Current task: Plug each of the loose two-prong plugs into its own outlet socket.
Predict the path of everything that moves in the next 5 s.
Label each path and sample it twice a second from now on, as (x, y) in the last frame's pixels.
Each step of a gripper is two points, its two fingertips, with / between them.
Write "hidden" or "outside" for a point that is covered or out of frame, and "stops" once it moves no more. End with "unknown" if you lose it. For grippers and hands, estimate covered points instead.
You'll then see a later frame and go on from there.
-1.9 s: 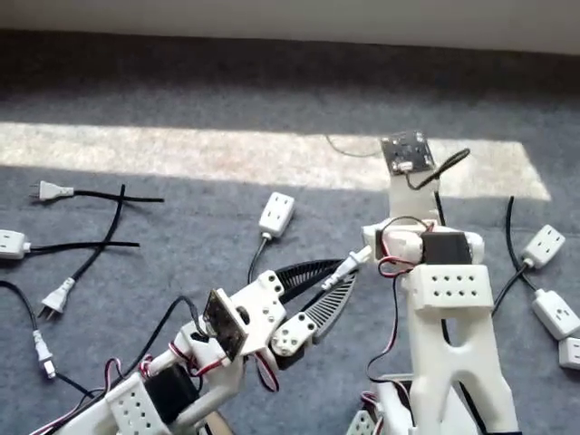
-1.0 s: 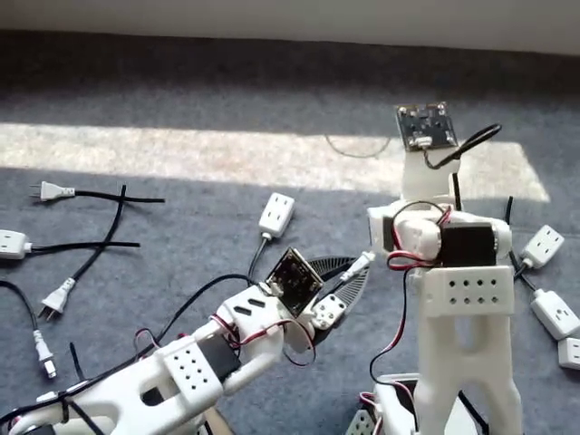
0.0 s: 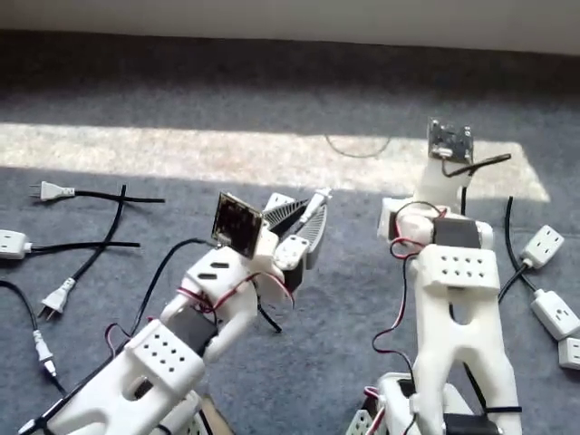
white two-prong plug with black cord: (313, 208) (296, 183) (277, 167) (268, 184) (268, 195) (272, 198) (279, 202) (273, 204) (263, 205) stops
white outlet socket with black cord: (273, 225) (273, 225) (273, 225) (273, 225) (274, 226) (276, 226) (279, 227) (272, 232) (263, 239) stops
left gripper: (317, 198)/(327, 203) (299, 178)/(308, 185) (279, 167)/(286, 175) (272, 184)/(273, 194) (273, 194)/(271, 204) (277, 197)/(275, 207) (284, 200)/(281, 210) (278, 202)/(274, 213) (268, 204)/(265, 215) (269, 196)/(261, 224) (269, 111)/(268, 164)

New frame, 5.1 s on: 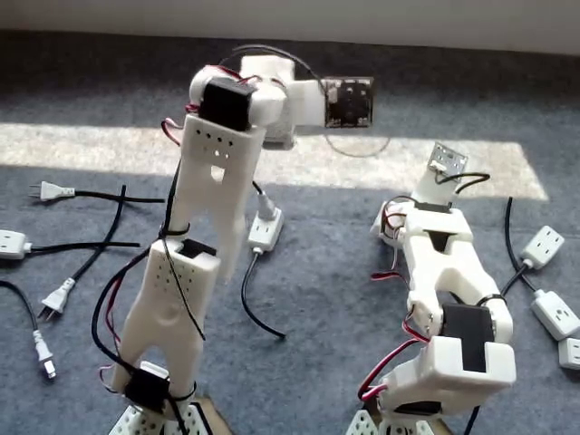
white two-prong plug with black cord: (263, 202) (227, 205) (212, 207) (212, 207) (212, 207) (213, 207) (215, 207) (221, 206) (220, 192) (236, 158) (257, 114)
white outlet socket with black cord: (263, 239) (250, 235) (245, 234) (245, 234) (245, 234) (246, 234) (248, 235) (253, 233) (251, 219) (254, 188) (267, 150)
left gripper: (269, 91)/(270, 149) (100, 26)/(173, 45) (8, 92)/(46, 101) (47, 220)/(92, 241) (73, 256)/(124, 275) (77, 258)/(128, 276) (77, 258)/(128, 276) (77, 258)/(129, 276) (77, 258)/(129, 276) (78, 258)/(130, 276) (82, 259)/(134, 276)
right gripper: (399, 252)/(411, 255) (399, 252)/(411, 255) (391, 246)/(404, 249) (326, 216)/(350, 216) (248, 227)/(283, 219) (234, 231)/(268, 223) (236, 230)/(266, 225) (242, 226)/(265, 224) (241, 211)/(264, 212) (250, 175)/(269, 186) (265, 135)/(283, 150)

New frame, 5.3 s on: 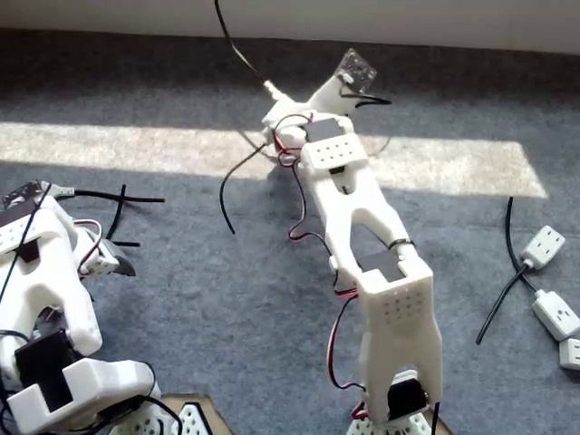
white two-prong plug with black cord: (270, 88) (266, 32) (270, 24) (262, 40) (254, 57) stops
white outlet socket with black cord: (275, 127) (266, 75) (266, 63) (270, 72) (275, 81) (283, 80) stops
right gripper: (275, 111)/(292, 128) (265, 54)/(285, 71) (265, 43)/(285, 59) (265, 47)/(290, 61) (265, 51)/(294, 63) (263, 49)/(298, 62) (230, 70)/(268, 75) (206, 113)/(248, 108) (258, 147)/(302, 141) (320, 193)/(363, 190) (427, 290)/(459, 301)

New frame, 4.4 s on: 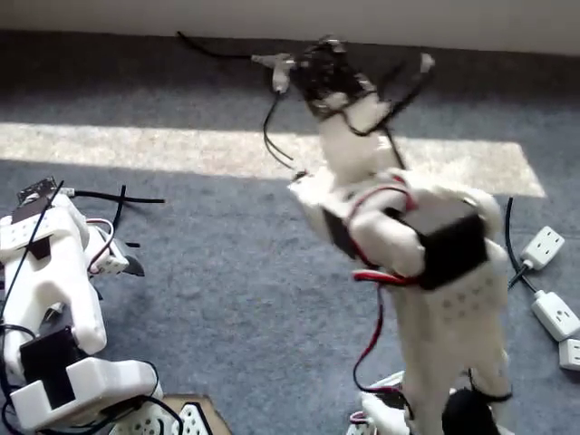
white outlet socket with black cord: (571, 353) hidden hidden hidden hidden hidden hidden hidden hidden (444, 256) (327, 201)
white outlet socket with black cord: (549, 306) hidden hidden (549, 306) (549, 306) (549, 306) (549, 306) (549, 306) (549, 306) hidden (411, 168)
white outlet socket with black cord: (536, 255) (536, 255) (536, 255) (536, 255) (536, 255) (536, 255) (536, 255) (536, 255) (530, 248) (507, 221) (515, 222)
right gripper: (299, 174)/(344, 168) (406, 271)/(440, 279) (512, 367)/(535, 390) (531, 341)/(554, 365) (545, 338)/(565, 366) (555, 349)/(569, 385) (554, 347)/(565, 381) (546, 344)/(556, 372) (511, 325)/(527, 349) (434, 245)/(458, 266) (314, 190)/(337, 213)

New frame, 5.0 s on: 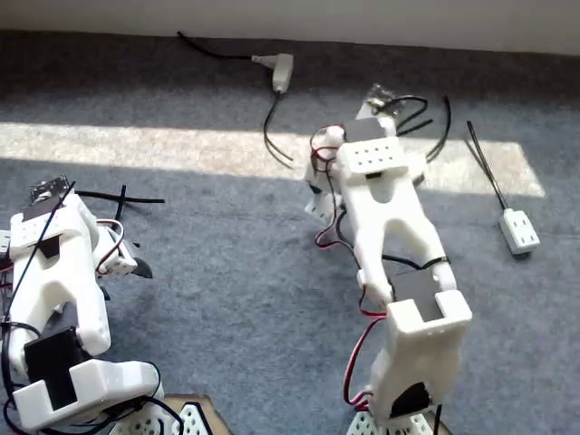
white outlet socket with black cord: (327, 201) (313, 212) (307, 216) stops
white two-prong plug with black cord: hidden hidden hidden hidden (40, 344) (40, 344) (40, 344) hidden hidden hidden (143, 171)
left gripper: (100, 262)/(152, 278) (100, 262)/(152, 278) (100, 262)/(152, 278) (62, 278)/(106, 284) (0, 304)/(28, 294) (27, 355)/(62, 342) (38, 355)/(70, 342) (21, 348)/(38, 340) (53, 296)/(68, 289) (96, 233)/(114, 226) (140, 169)/(160, 163)
right gripper: (314, 190)/(337, 213) (294, 194)/(327, 219) (327, 151)/(366, 173) (381, 160)/(418, 175) (426, 222)/(458, 234) (418, 263)/(444, 272) (414, 272)/(439, 283) (414, 272)/(439, 283) (414, 273)/(437, 284) stops

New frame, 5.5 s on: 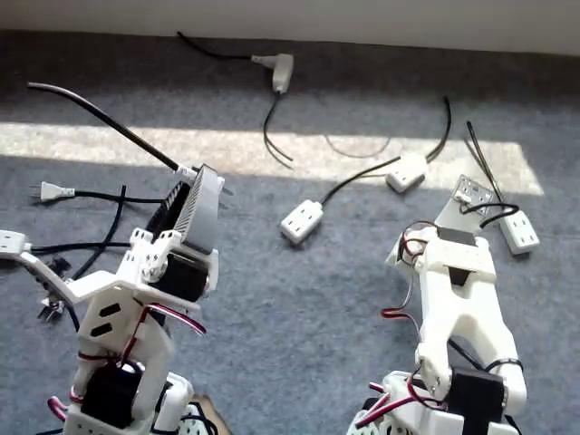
white two-prong plug with black cord: (188, 173) (215, 182) (258, 208) (273, 220) (286, 236) (297, 252) (268, 229) (245, 208) (257, 198) (281, 199) (288, 199)
left gripper: (190, 177)/(205, 165) (220, 186)/(230, 175) (267, 210)/(275, 202) (281, 224)/(290, 216) (293, 236)/(302, 228) (304, 247)/(313, 240) (276, 222)/(283, 214) (254, 201)/(262, 194) (268, 204)/(278, 200) (291, 208)/(301, 204) (298, 208)/(308, 204)
right gripper: (403, 274)/(422, 282) (384, 263)/(401, 266) (311, 261)/(322, 259) (300, 259)/(308, 252) (317, 245)/(325, 239) (340, 228)/(350, 226) (364, 253)/(373, 250) (384, 271)/(393, 269) (384, 267)/(393, 265) (383, 266)/(392, 263) (381, 263)/(390, 260)

